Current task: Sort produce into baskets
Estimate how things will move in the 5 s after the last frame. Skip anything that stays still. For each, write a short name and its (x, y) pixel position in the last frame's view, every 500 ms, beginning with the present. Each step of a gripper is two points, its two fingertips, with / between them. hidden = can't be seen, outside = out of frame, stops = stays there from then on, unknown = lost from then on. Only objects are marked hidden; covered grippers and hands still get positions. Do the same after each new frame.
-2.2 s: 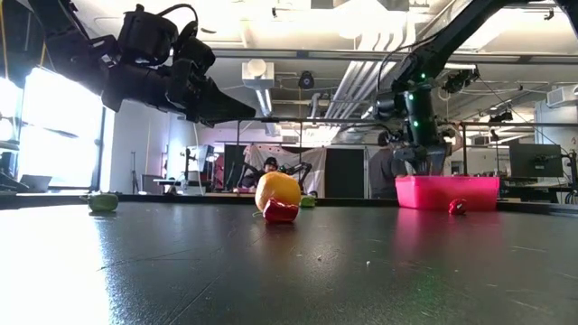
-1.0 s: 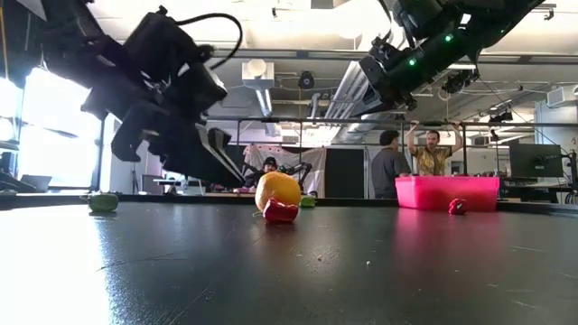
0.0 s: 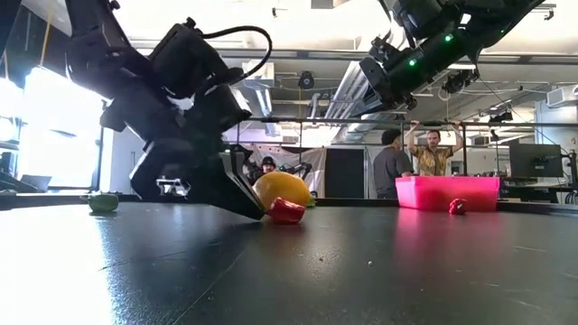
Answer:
red pepper: (286, 211) (221, 139) (88, 80) hidden hidden hidden hidden hidden hidden hidden hidden
green pepper: (103, 202) (103, 202) (103, 202) (103, 202) (103, 202) (103, 202) (104, 202) (111, 201) (128, 203) (134, 203) (135, 203)
left gripper: (262, 218)/(266, 211) (201, 141)/(205, 134) (74, 76)/(79, 71) outside outside outside (98, 154)/(102, 148) (100, 195)/(104, 187) (100, 210)/(105, 206) (112, 213)/(122, 209) (116, 213)/(130, 208)

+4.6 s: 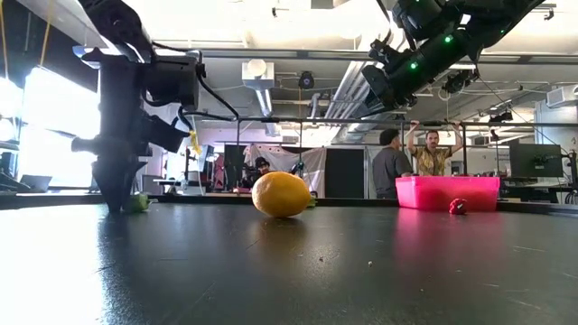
green pepper: (135, 203) (137, 203) (167, 190) (263, 126) (293, 59) (296, 44) (297, 41) (302, 40) (394, 41) (507, 48) hidden
left gripper: (115, 213)/(126, 209) (119, 213)/(133, 208) (156, 201)/(165, 195) (260, 137)/(263, 131) (294, 77)/(296, 70) (302, 61)/(302, 54) (302, 58)/(302, 51) (301, 65)/(301, 57) (297, 84)/(297, 77) (295, 91)/(294, 85) (293, 96)/(292, 90)
right gripper: (354, 116)/(359, 117) (355, 116)/(360, 118) (353, 116)/(358, 118) (319, 101)/(323, 105) (299, 55)/(301, 63) (293, 37)/(296, 46) (293, 34)/(295, 42) (300, 34)/(303, 41) (392, 33)/(398, 38) (504, 40)/(514, 40) outside

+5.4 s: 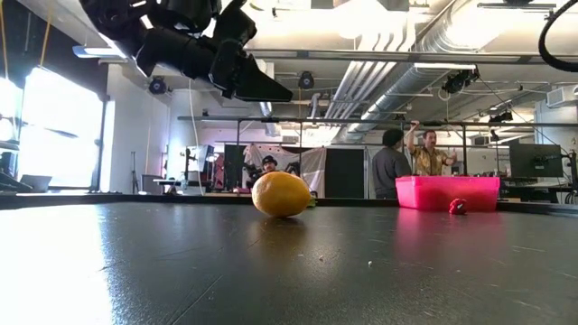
yellow lemon: (281, 194) (281, 194) (281, 194) (281, 194) (281, 194) (281, 194) (311, 180) (385, 146) (432, 154) (442, 170) (443, 186)
left gripper: (292, 98)/(292, 93) (287, 107)/(287, 104) (264, 120)/(264, 117) (248, 127)/(248, 124) (243, 131)/(243, 128) (242, 135)/(242, 132) stops
right gripper: outside outside (508, 108)/(513, 105) (403, 131)/(409, 132) (302, 157)/(316, 153) (275, 183)/(294, 175) (298, 184)/(318, 176) (375, 149)/(394, 141) (422, 157)/(443, 148) (430, 172)/(454, 162) (428, 183)/(456, 177)

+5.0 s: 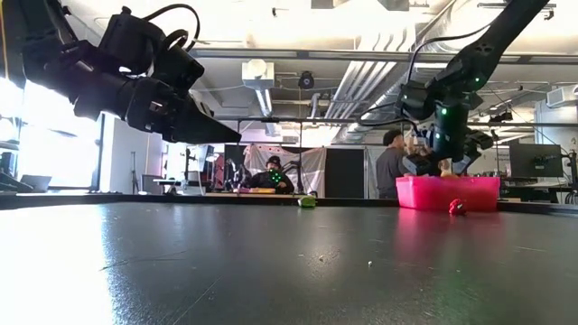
red pepper: (458, 207) (458, 207) (458, 207) (458, 207) (458, 207) (457, 206) (454, 203) (451, 200) (380, 174) (330, 132) (315, 103)
left gripper: (241, 140)/(241, 136) (241, 140)/(241, 136) (240, 142)/(240, 138) (240, 142)/(240, 138) (240, 142)/(240, 138) (240, 142)/(240, 138) (240, 142)/(240, 138) (240, 142)/(240, 138) (240, 136)/(240, 132) (254, 108)/(258, 98) (273, 92)/(279, 77)
right gripper: (428, 183)/(456, 177) (416, 167)/(449, 163) (444, 175)/(447, 172) (445, 183)/(449, 181) (449, 182)/(455, 180) (452, 186)/(458, 184) (455, 197)/(460, 195) (457, 208)/(461, 206) (393, 184)/(396, 181) (344, 146)/(344, 140) (329, 118)/(329, 112)

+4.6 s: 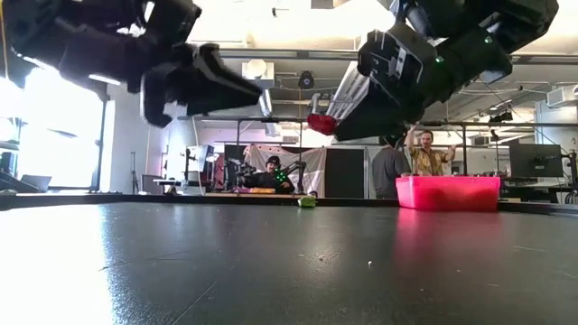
red pepper: (322, 124) (313, 97) (313, 94) (313, 91) (312, 95) (236, 79) hidden hidden hidden hidden hidden
left gripper: (257, 101)/(262, 90) (277, 89)/(283, 73) (289, 95)/(292, 75) (301, 100)/(301, 78) (307, 102)/(303, 87) (228, 84)/(226, 70) outside outside outside outside (69, 108)/(76, 103)
right gripper: (336, 138)/(335, 132) (328, 113)/(327, 107) (328, 110)/(327, 104) (329, 107)/(327, 101) (330, 107)/(328, 100) (328, 124)/(326, 109) (327, 132)/(326, 114) (328, 135)/(328, 117) (329, 137)/(330, 120) (330, 139)/(328, 125) (331, 145)/(329, 139)

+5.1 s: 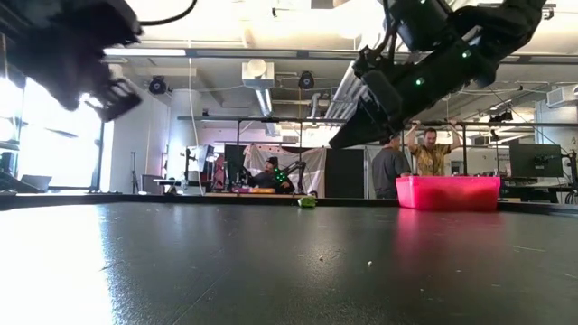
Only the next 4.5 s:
green pepper: (307, 201) (307, 201) (307, 201) (307, 201) (307, 201) (307, 201) (307, 201) (305, 201) (301, 196) (324, 158)
left gripper: (69, 108)/(76, 103) (193, 101)/(184, 86) (185, 101)/(178, 95) (188, 114)/(185, 110) (193, 121)/(192, 118) (193, 122)/(192, 119) (193, 124)/(192, 120) stops
right gripper: (331, 146)/(330, 142) (327, 167)/(329, 163) (303, 183)/(315, 180) (300, 190)/(319, 185) (301, 194)/(320, 192) (302, 194)/(318, 193) (303, 198)/(318, 196) (306, 203)/(318, 202) (311, 195)/(315, 195) (336, 151)/(340, 151)

